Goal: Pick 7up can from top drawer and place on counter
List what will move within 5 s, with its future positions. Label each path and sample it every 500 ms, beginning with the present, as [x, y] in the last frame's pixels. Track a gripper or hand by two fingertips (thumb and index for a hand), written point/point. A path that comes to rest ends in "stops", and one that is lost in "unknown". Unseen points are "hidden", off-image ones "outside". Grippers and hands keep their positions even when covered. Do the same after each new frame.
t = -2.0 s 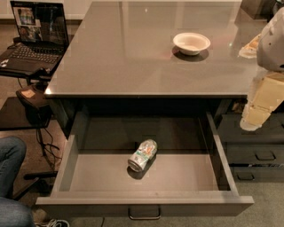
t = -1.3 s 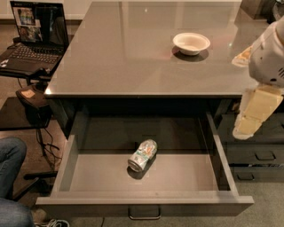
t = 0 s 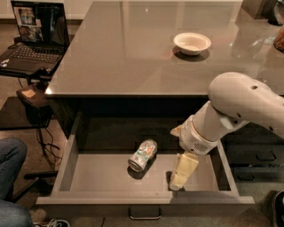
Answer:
robot gripper with tan fingers: [174, 188]/[172, 132] [165, 180]/[173, 130] [155, 167]/[173, 125] [149, 170]/[170, 133] [143, 172]/[167, 139] [140, 174]/[166, 143] [138, 177]/[166, 145] [131, 181]/[160, 149] [126, 180]/[156, 147] [124, 177]/[155, 145] [124, 173]/[157, 142]

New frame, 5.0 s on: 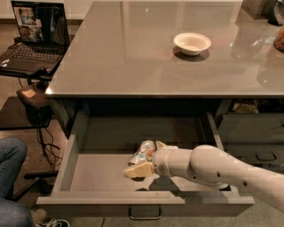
7up can: [142, 156] [137, 154] [136, 155] [138, 155] [138, 155] [137, 153] [137, 150] [145, 145] [156, 141] [167, 137] [179, 133]
robot gripper with tan fingers: [124, 173]/[157, 142] [118, 174]/[153, 143] [115, 173]/[151, 143] [115, 168]/[152, 139] [114, 163]/[154, 134] [116, 159]/[152, 135] [118, 156]/[150, 135] [126, 150]/[158, 130] [137, 146]/[168, 125] [148, 141]/[180, 121] [160, 137]/[193, 118]

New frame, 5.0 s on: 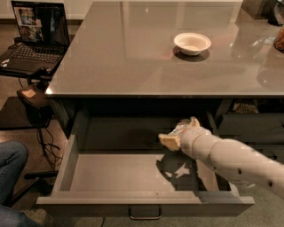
7up can: [179, 133] [182, 135] [195, 148] [210, 133] [226, 118] [238, 101] [246, 76] [229, 66] [199, 49] [168, 31] [151, 29]
black VR controller: hidden hidden hidden hidden hidden hidden hidden [6, 90] [12, 104] [18, 119] [22, 133]
robot gripper with tan fingers: [160, 137]/[193, 118] [160, 135]/[197, 117] [171, 149]/[210, 129] [185, 133]/[227, 115] [199, 117]/[244, 100] [211, 99]/[257, 82] [218, 74]/[264, 57] [202, 64]/[247, 47] [172, 47]/[214, 28] [141, 30]/[182, 9] [126, 28]/[164, 8]
human hand: outside outside outside outside outside outside outside [4, 96]/[16, 93] [10, 109]/[24, 108] [16, 122]/[31, 123] [20, 135]/[35, 138]

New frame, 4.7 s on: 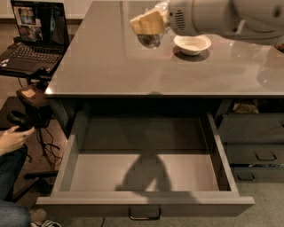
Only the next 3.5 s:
7up can: [158, 25] [148, 31] [139, 36] [130, 44] [127, 51] [126, 54] stops
black VR controller: [20, 124] [23, 137] [26, 151] [26, 159] [14, 153] [3, 140] hidden hidden
robot gripper with tan fingers: [131, 24]/[171, 3] [124, 30]/[160, 10] [116, 37]/[150, 17] [110, 45]/[140, 27] [109, 51]/[137, 35] [109, 54]/[136, 37] [108, 55]/[137, 37] [106, 55]/[138, 36]
human hand: [18, 127]/[34, 129] [21, 140]/[36, 143] [24, 152]/[38, 158] [23, 161]/[39, 167] [11, 155]/[26, 157] outside outside outside

